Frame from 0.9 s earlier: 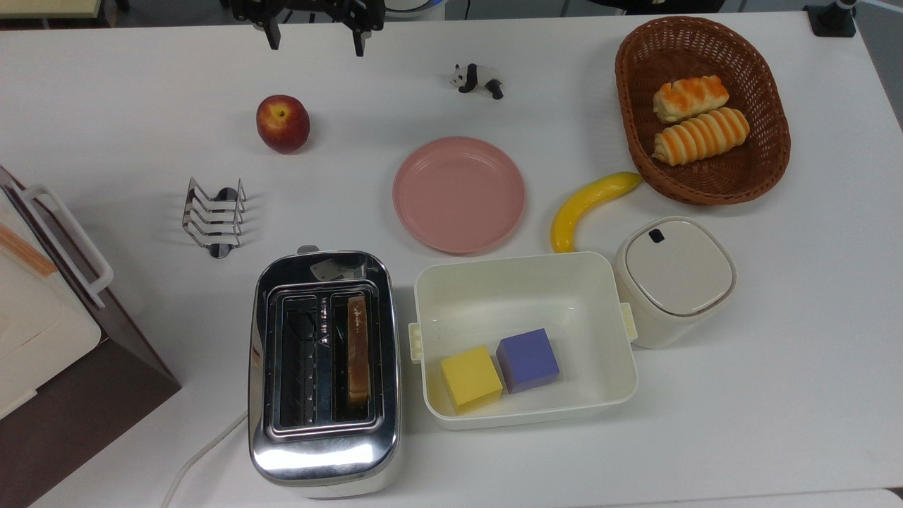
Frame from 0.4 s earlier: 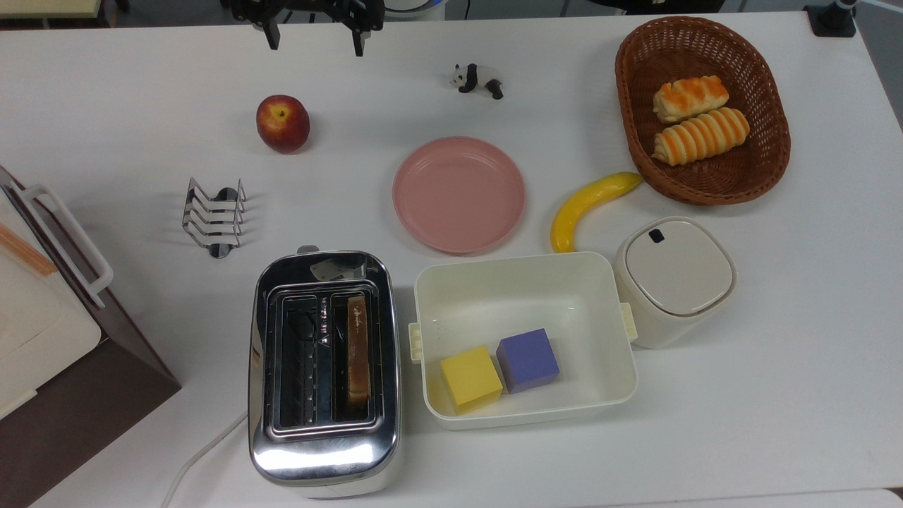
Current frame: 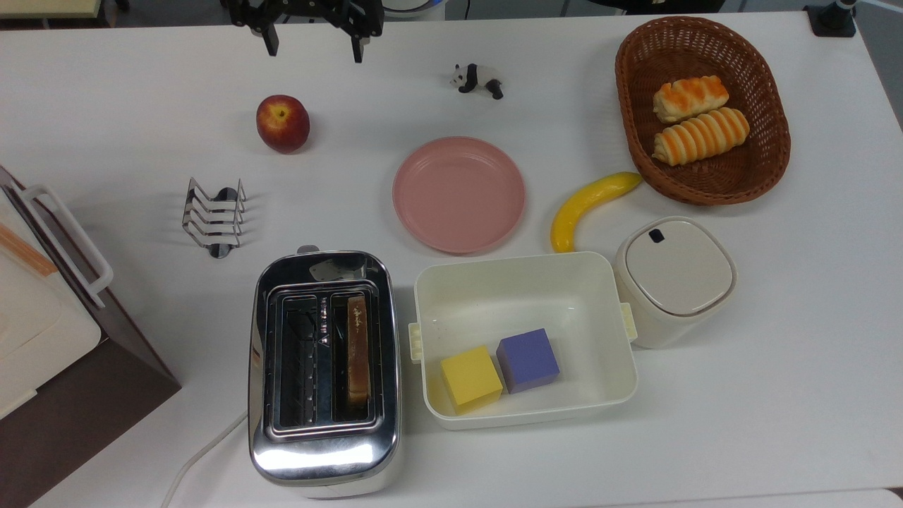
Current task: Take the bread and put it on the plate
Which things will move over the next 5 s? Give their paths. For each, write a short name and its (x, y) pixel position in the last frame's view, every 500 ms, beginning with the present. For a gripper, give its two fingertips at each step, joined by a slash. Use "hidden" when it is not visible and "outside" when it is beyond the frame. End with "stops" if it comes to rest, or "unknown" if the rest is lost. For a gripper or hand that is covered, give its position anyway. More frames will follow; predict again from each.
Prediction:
slice of bread: (358, 349) (358, 349) (358, 349) (358, 349) (358, 349) (357, 349) (349, 347) (329, 317) (339, 205) (386, 156) (412, 154)
gripper: (278, 52)/(355, 59) (264, 95)/(345, 102) (262, 191)/(343, 198) (283, 264)/(365, 271) (323, 292)/(407, 294) (335, 320)/(398, 322) (348, 327)/(358, 327) (320, 275)/(331, 276) (331, 165)/(342, 165) (390, 126)/(399, 124) (420, 133)/(427, 131)

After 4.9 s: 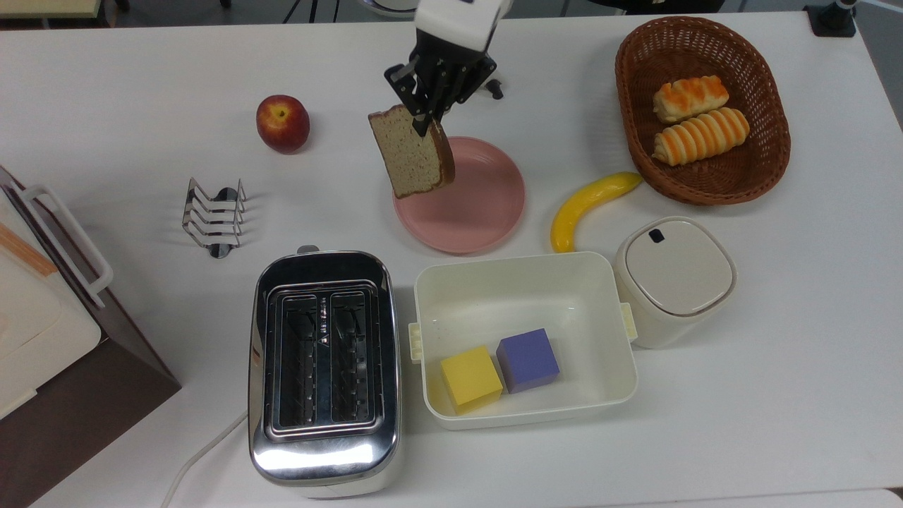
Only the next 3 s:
slice of bread: (411, 151) (421, 171) (454, 176) (455, 189) (475, 202) (483, 206) (483, 206)
gripper: (421, 130)/(428, 128) (434, 153)/(440, 152) (471, 157)/(477, 156) (456, 179)/(475, 178) (469, 159)/(520, 161) (485, 129)/(548, 136) (376, 120)/(449, 138)

